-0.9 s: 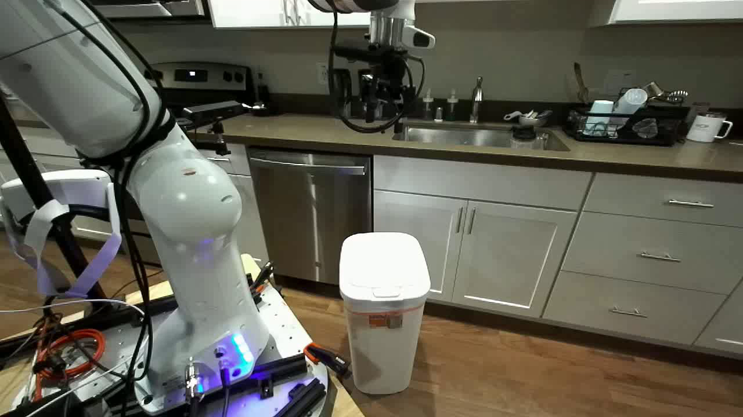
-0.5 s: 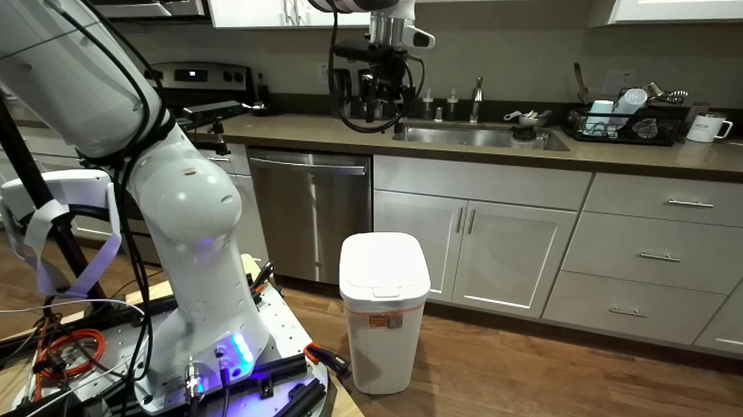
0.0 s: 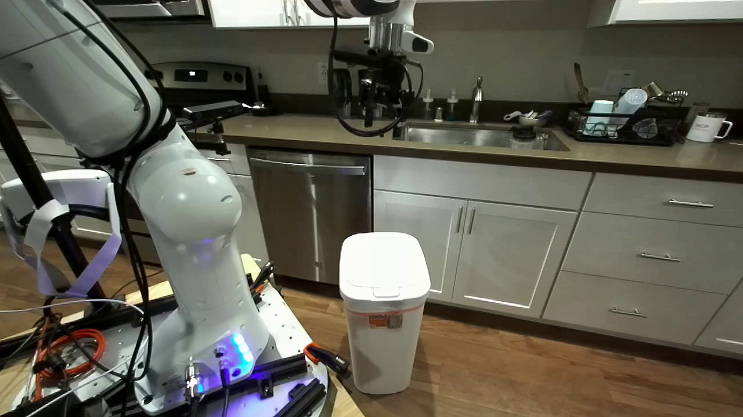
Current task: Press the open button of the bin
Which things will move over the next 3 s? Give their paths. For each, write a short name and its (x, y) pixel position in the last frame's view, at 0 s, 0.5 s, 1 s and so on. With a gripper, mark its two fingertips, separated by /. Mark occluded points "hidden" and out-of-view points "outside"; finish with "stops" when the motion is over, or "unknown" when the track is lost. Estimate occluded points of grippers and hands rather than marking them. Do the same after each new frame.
white bin lid: (384, 259) (384, 259) (384, 259) (384, 259) (384, 259) (383, 239) (381, 213)
black robot gripper: (368, 126)/(397, 134) (372, 179)/(400, 189) (376, 228)/(401, 238) (382, 262)/(399, 270) (385, 281)/(393, 285) (385, 292)/(388, 294) (384, 297)/(388, 298)

